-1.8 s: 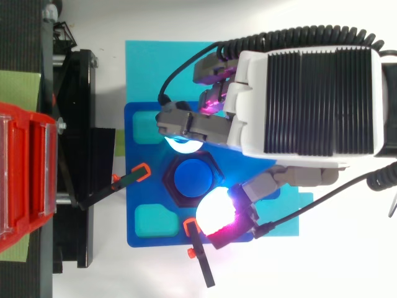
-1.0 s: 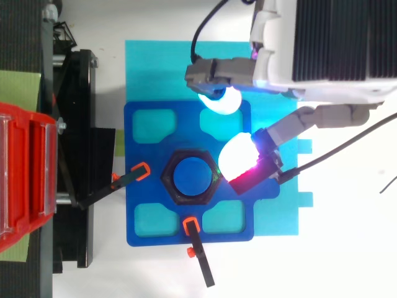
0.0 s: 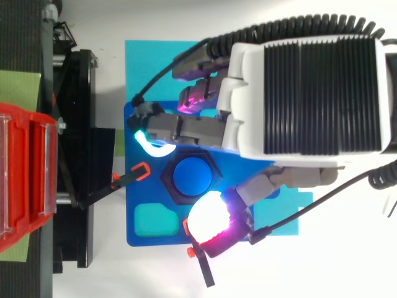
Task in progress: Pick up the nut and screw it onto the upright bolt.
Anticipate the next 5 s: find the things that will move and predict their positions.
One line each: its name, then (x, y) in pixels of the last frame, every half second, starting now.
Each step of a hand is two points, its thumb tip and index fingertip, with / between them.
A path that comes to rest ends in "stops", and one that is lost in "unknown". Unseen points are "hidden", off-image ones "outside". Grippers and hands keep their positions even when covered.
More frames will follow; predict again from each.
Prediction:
robot hand with glowing fingertips: (200, 220)/(153, 145) (202, 219)/(162, 146) (206, 213)/(177, 144) (218, 185)/(212, 129) (226, 165)/(209, 102) (206, 185)/(159, 108) (198, 218)/(133, 140) (203, 228)/(135, 153) (212, 221)/(155, 150) (217, 207)/(176, 140) (229, 176)/(216, 116)

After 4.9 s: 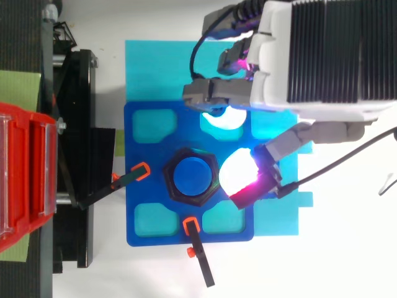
robot hand with glowing fingertips: (230, 176)/(222, 119) (224, 176)/(190, 104) (211, 192)/(159, 111) (199, 216)/(147, 136) (204, 215)/(162, 139) (209, 214)/(177, 142) (211, 205)/(181, 135) (212, 195)/(183, 124) (209, 193)/(169, 118) (200, 217)/(141, 137) (204, 226)/(135, 144)

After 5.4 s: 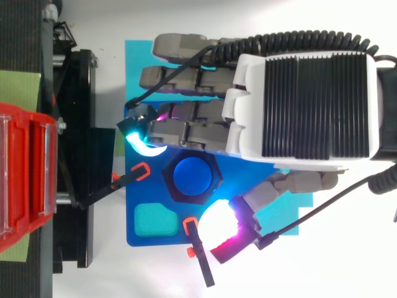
robot hand with glowing fingertips: (210, 228)/(143, 145) (213, 224)/(172, 145) (216, 214)/(196, 143) (224, 197)/(218, 133) (232, 180)/(200, 105) (215, 233)/(156, 148) (198, 249)/(139, 168) (194, 244)/(140, 170) (203, 233)/(151, 163) (209, 213)/(166, 148) (211, 198)/(171, 133)

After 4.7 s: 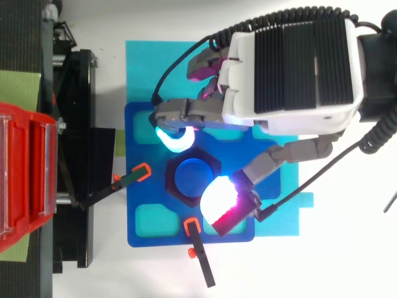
robot hand with glowing fingertips: (212, 202)/(174, 140) (210, 195)/(168, 128) (208, 188)/(162, 117) (207, 201)/(160, 125) (205, 225)/(161, 147) (212, 214)/(169, 141) (226, 193)/(184, 124) (245, 166)/(203, 98) (263, 139)/(222, 72) (305, 140)/(245, 63) (346, 142)/(268, 55)

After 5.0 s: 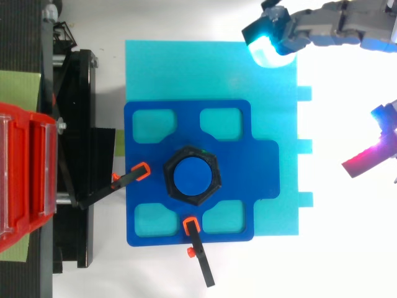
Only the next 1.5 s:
robot hand with glowing fingertips: (346, 142)/(268, 55) (346, 144)/(267, 70) (346, 144)/(273, 74) (346, 143)/(273, 74)

